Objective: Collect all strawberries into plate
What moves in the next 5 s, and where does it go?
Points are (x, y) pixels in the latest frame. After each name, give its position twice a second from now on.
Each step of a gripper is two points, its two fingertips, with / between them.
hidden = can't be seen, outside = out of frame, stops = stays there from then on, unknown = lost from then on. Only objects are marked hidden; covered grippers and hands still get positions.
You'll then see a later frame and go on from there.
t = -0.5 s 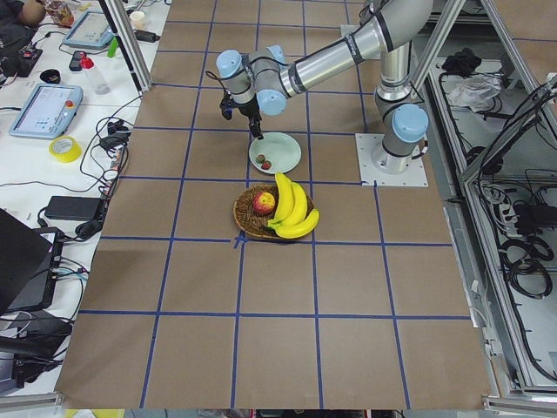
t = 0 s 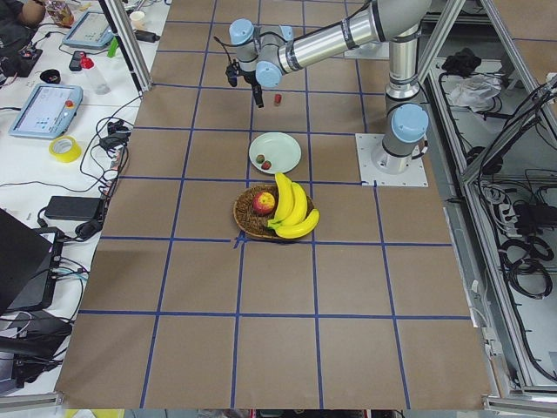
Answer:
red strawberry: (278, 99) hidden hidden hidden (264, 103) (263, 129) (266, 147) (267, 152) stops
robot's left gripper: (262, 107)/(259, 90) (274, 104)/(268, 88) (279, 107)/(274, 94) (277, 103)/(274, 97) (262, 107)/(260, 101) (262, 133)/(261, 127) (269, 148)/(268, 138) (255, 137)/(255, 120) (250, 108)/(251, 92) (257, 83)/(257, 67) (270, 75)/(269, 59)

